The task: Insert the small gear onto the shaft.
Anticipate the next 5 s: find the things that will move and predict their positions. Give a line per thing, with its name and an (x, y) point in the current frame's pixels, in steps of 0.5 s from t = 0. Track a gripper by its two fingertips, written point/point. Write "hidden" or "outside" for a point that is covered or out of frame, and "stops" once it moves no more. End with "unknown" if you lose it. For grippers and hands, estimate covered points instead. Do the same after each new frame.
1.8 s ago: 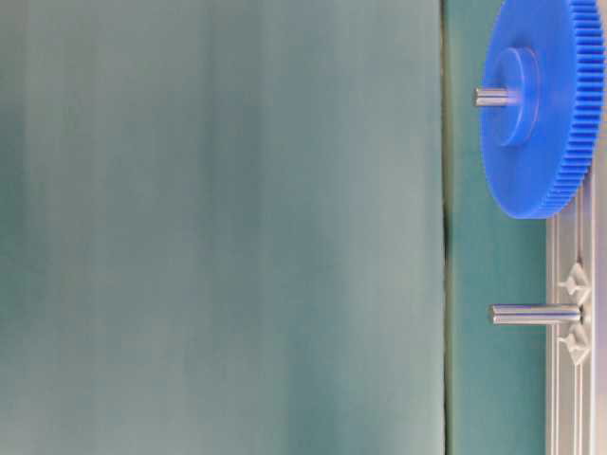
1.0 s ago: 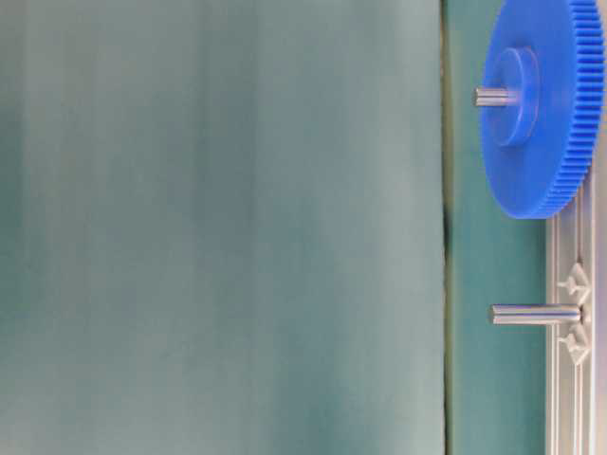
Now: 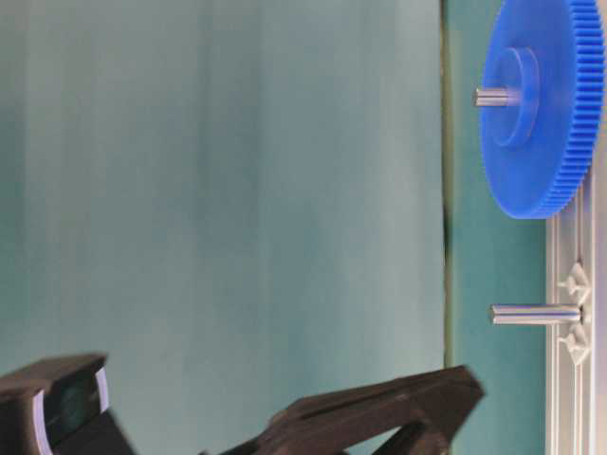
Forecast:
black robot gripper: (482, 391)/(467, 373) outside outside outside outside outside outside outside outside outside (510, 341)/(489, 320)

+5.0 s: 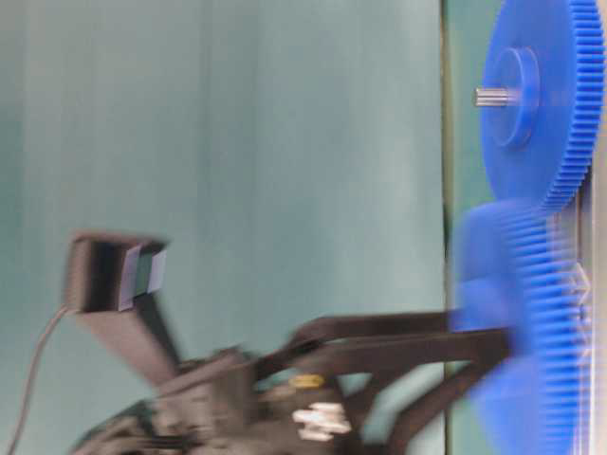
small blue gear: (520, 334) (470, 324) (420, 315) (431, 313) (491, 316) (493, 311) (492, 314) (512, 317) (543, 318) stops
black robot gripper: (510, 341)/(489, 320) (460, 332)/(443, 312) (410, 322)/(396, 304) (424, 319)/(410, 302) (489, 316)/(472, 304) (490, 306)/(474, 299) (490, 288)/(473, 289) (476, 273)/(461, 275) (423, 305)/(410, 299) (374, 362)/(358, 354) outside

